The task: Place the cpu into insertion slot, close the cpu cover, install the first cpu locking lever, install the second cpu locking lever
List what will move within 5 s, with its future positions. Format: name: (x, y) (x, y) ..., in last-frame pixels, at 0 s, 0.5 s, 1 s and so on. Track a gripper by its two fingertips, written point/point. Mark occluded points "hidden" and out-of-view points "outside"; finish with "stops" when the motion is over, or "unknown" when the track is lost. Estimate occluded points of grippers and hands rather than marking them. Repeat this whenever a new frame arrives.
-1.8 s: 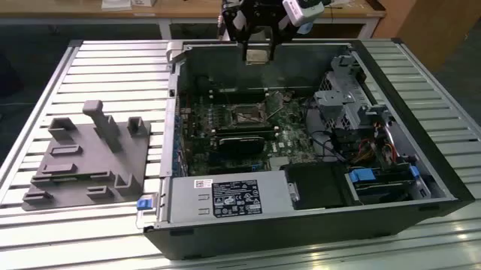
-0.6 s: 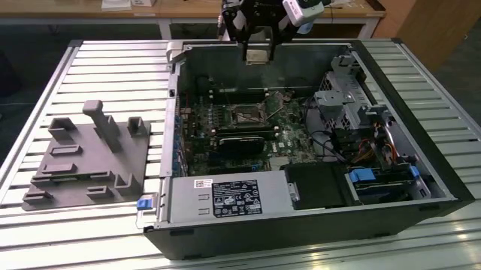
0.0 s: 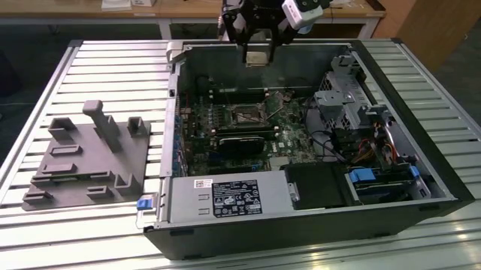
silver CPU chip: (256, 59) (256, 62) (255, 65) (255, 67) (254, 71) (253, 74) (253, 76) (253, 79) (253, 82) stops
gripper: (267, 67)/(245, 67) (266, 70)/(245, 70) (265, 72)/(244, 72) (264, 75)/(244, 76) (264, 79)/(243, 79) (263, 81)/(243, 81) (263, 84)/(243, 84) (263, 86)/(243, 86) (264, 88)/(244, 86) stops

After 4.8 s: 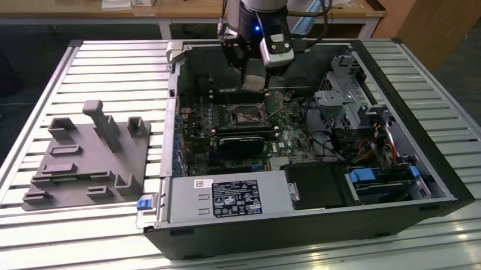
gripper: (264, 91)/(245, 87) (265, 92)/(246, 87) (265, 93)/(247, 87) (265, 94)/(248, 87) (265, 95)/(249, 87) (265, 97)/(250, 88) (265, 98)/(251, 88) (265, 100)/(252, 89) (264, 101)/(253, 89) stops

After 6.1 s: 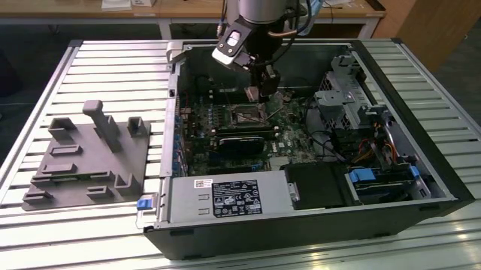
silver CPU chip: (256, 93) (255, 94) (254, 96) (252, 97) (251, 99) (251, 101) (251, 103) stops
gripper: (262, 106)/(256, 93) (261, 108)/(256, 94) (259, 109)/(254, 96) (256, 110)/(251, 96) (256, 112)/(251, 98) (255, 114)/(251, 101) (255, 115)/(250, 102) stops

